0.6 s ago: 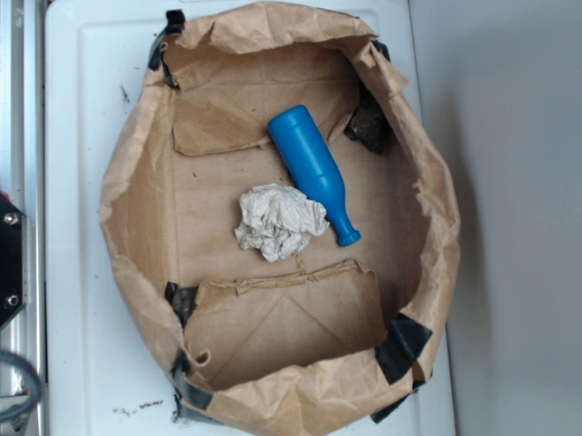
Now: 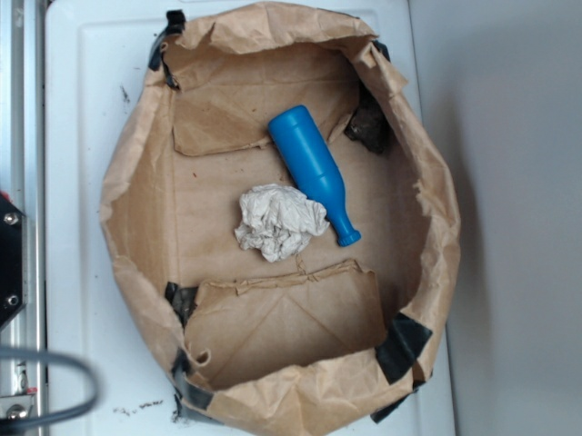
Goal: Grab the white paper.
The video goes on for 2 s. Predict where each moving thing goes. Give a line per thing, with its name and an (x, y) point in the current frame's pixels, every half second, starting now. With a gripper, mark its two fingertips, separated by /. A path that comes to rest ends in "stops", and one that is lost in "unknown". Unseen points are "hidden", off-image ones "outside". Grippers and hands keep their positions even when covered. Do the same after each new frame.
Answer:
black robot gripper: outside (103, 217)/(191, 222) (253, 193)/(335, 205) (251, 205)/(322, 219) (249, 213)/(315, 227)

